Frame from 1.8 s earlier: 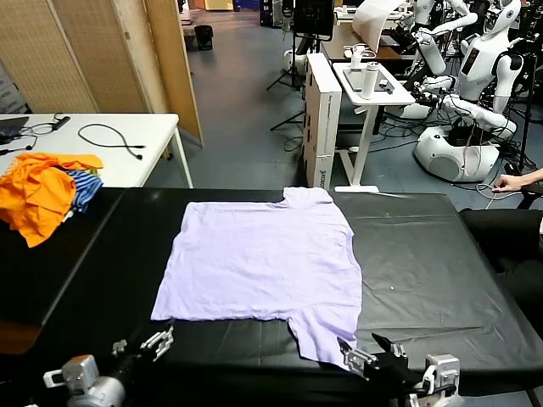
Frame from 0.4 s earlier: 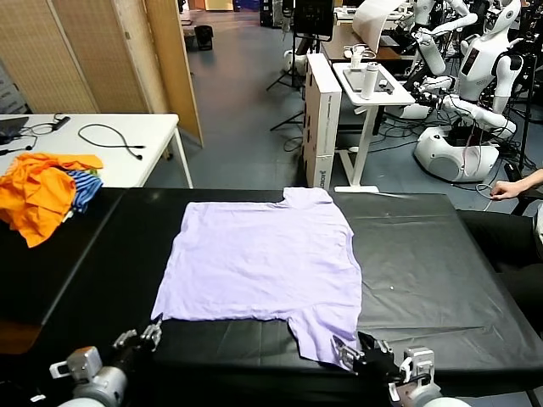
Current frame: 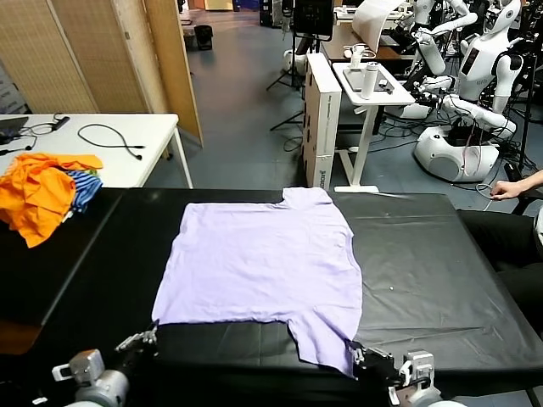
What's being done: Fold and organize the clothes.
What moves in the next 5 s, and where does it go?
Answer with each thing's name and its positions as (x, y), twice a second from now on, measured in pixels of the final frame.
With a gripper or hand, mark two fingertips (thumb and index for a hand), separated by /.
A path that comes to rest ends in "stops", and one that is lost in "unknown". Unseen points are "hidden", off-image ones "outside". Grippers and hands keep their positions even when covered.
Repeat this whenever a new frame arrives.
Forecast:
lavender T-shirt: (270, 270) (267, 285) (264, 274) (264, 263) (264, 256) (264, 252) (264, 252) (264, 252) (264, 252) (262, 256) (260, 261)
human hand: (491, 198)/(490, 193) (497, 210)/(501, 215) (537, 251)/(531, 255) (530, 249)/(522, 251) (524, 246)/(517, 248) stops
robot's left gripper: (156, 323)/(159, 322) (144, 325)/(147, 324) (152, 292)/(155, 291) (161, 276)/(164, 275) (158, 271)/(161, 270) (161, 269)/(164, 268) (155, 273)/(177, 269) (149, 288)/(182, 282) (150, 292)/(183, 286) (155, 294)/(181, 289) (165, 297)/(168, 297)
robot's right gripper: (354, 335)/(351, 335) (348, 326)/(345, 327) (339, 286)/(336, 286) (333, 259)/(330, 259) (334, 249)/(331, 249) (335, 249)/(333, 249) (355, 259)/(325, 260) (364, 273)/(333, 276) (364, 282)/(335, 284) (355, 288)/(343, 289) (359, 292)/(357, 292)

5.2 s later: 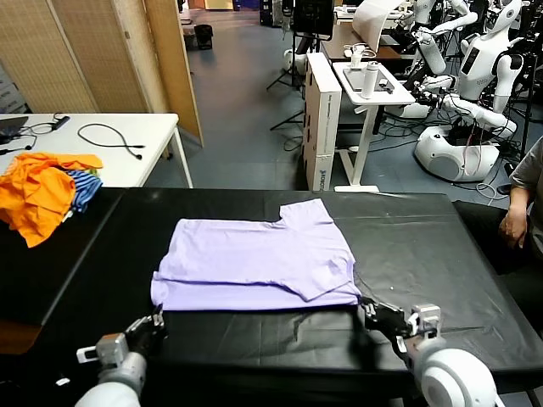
lavender T-shirt: (260, 263) (258, 277) (257, 291) (256, 294) (256, 294) (256, 294) (256, 294) (256, 294) (256, 294) (256, 295) (253, 298)
robot's left gripper: (161, 307)/(165, 306) (150, 333)/(153, 332) (129, 342)/(166, 337) (143, 298)/(178, 296) (152, 251)/(182, 249) (164, 241)/(192, 240) (170, 241)/(191, 240) (181, 245)/(185, 245) (181, 245)/(184, 245) (170, 241)/(173, 241) (164, 240)/(167, 240)
robot's right gripper: (364, 300)/(361, 301) (362, 329)/(359, 329) (377, 323)/(340, 330) (370, 258)/(338, 262) (357, 231)/(328, 233) (353, 229)/(325, 231) (348, 232)/(323, 234) (336, 237)/(327, 238) (333, 236)/(330, 236) (339, 231)/(336, 232) (344, 244)/(341, 244)

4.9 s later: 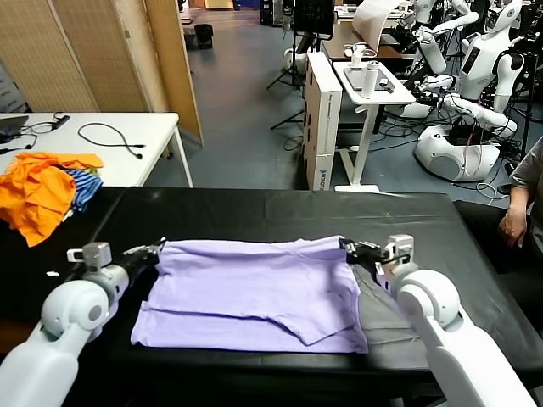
lavender T-shirt: (254, 297) (251, 304) (250, 311) (251, 314) (250, 316) (250, 316) (250, 316) (251, 315) (251, 312) (248, 303) (245, 301)
robot's left gripper: (165, 240)/(168, 240) (157, 254)/(160, 254) (154, 273)/(157, 273) (153, 291)/(156, 291) (143, 305)/(153, 304) (119, 297)/(154, 290) (147, 280)/(178, 274) (155, 290)/(181, 286) (169, 287)/(172, 286) (166, 269)/(170, 268) (142, 270)/(173, 264)
robot's right gripper: (343, 240)/(340, 241) (347, 261)/(345, 262) (347, 288)/(345, 289) (350, 306)/(348, 307) (352, 304)/(341, 307) (367, 271)/(335, 275) (363, 268)/(333, 269) (358, 276)/(331, 277) (344, 280)/(341, 280) (344, 270)/(339, 270) (361, 264)/(332, 265)

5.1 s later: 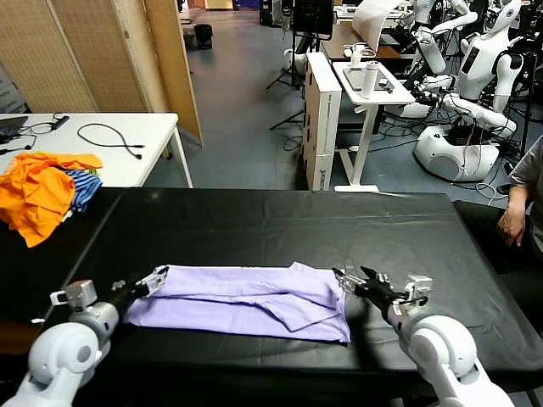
lavender T-shirt: (244, 301) (244, 301) (244, 301) (244, 301) (227, 301) (171, 295) (202, 296) (214, 297) (220, 297) stops
robot's left gripper: (142, 273)/(171, 267) (126, 287)/(155, 280) (133, 297)/(160, 287) (153, 295)/(158, 293) (132, 284)/(137, 283) (77, 273)/(83, 272) (166, 271)/(171, 270) (224, 275)/(228, 275) (246, 276)/(250, 276) (249, 275)/(259, 274) (227, 266)/(259, 264)
robot's right gripper: (363, 265)/(334, 265) (375, 280)/(345, 280) (374, 283)/(343, 284) (372, 281)/(341, 282) (373, 280)/(343, 279) (367, 281)/(337, 280) (369, 286)/(338, 285) (366, 290)/(335, 289) (364, 292)/(333, 291) (358, 295)/(328, 295) (325, 290)/(295, 297)

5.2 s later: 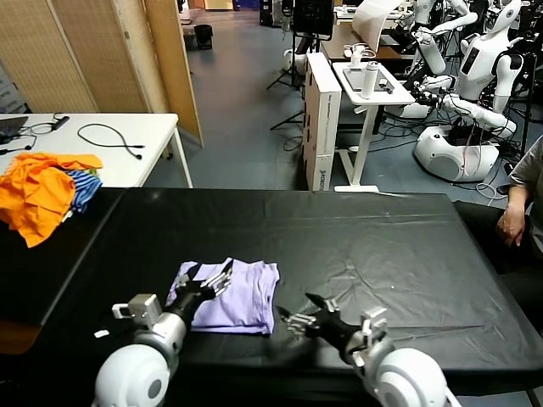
lavender T-shirt: (221, 298) (223, 298) (225, 299) (226, 299) (226, 299) (226, 299) (226, 299) (194, 295) (140, 287) (123, 282) (170, 289)
robot's left gripper: (206, 263)/(239, 260) (195, 266)/(228, 263) (189, 264)/(222, 261) (173, 268)/(205, 263) (161, 283)/(188, 272) (163, 291)/(190, 279) (179, 287)/(184, 285) (166, 281)/(170, 280) (101, 261)/(106, 261) (87, 243)/(92, 244) (218, 266)/(222, 266)
robot's right gripper: (303, 291)/(273, 303) (260, 314)/(248, 320) (267, 323)/(264, 324) (290, 304)/(259, 314) (314, 286)/(284, 292) (317, 283)/(287, 289) (318, 282)/(288, 288) (323, 281)/(293, 286) (327, 279)/(297, 282) (322, 283)/(293, 286) (325, 285)/(295, 288)

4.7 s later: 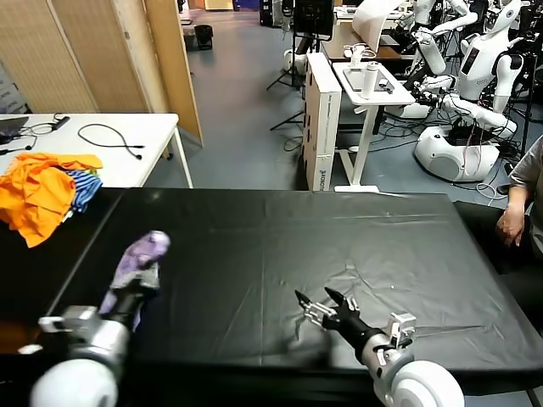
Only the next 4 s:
lavender T-shirt: (133, 282) (195, 293) (197, 294) (197, 294) (230, 298) (279, 295) (289, 295) stops
robot's left gripper: (144, 252)/(149, 252) (243, 274)/(249, 273) (220, 256)/(254, 259) (194, 254)/(230, 257) (177, 252)/(213, 254) (177, 253)/(213, 255) (172, 257)/(207, 255) (152, 282)/(189, 281) (142, 323)/(181, 322)
robot's right gripper: (325, 284)/(295, 287) (319, 285)/(289, 288) (292, 290)/(265, 291) (253, 297)/(245, 297) (280, 299)/(277, 299) (340, 304)/(336, 303) (369, 278)/(337, 280) (380, 270)/(343, 277) (402, 293)/(363, 299)

